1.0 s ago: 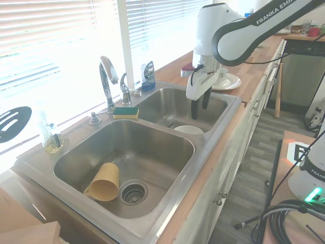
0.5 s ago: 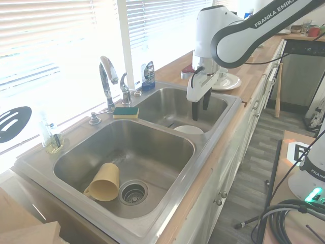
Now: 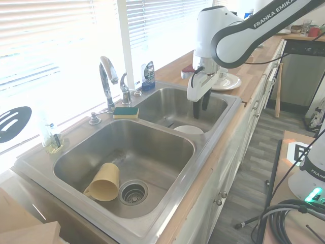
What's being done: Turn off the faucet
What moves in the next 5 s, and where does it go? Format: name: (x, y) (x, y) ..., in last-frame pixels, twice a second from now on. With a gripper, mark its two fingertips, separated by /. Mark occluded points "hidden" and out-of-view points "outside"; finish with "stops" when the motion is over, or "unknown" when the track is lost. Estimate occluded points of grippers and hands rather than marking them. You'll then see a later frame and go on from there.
robot gripper with black fingers: (196, 118)/(204, 110) (198, 116)/(202, 112) (198, 113)/(199, 112) (185, 105)/(186, 104) (156, 92)/(157, 92) (133, 78)/(135, 77) (121, 71)/(123, 71) (120, 73)/(122, 72) (122, 77)/(124, 76) (126, 81)/(128, 80) (134, 84)/(136, 83)

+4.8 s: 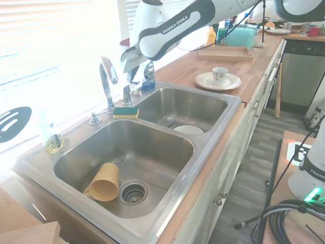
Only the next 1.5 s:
robot gripper with black fingers: (129, 82)/(131, 81) (142, 86)/(143, 86) (162, 95)/(163, 94) (174, 100)/(175, 100)

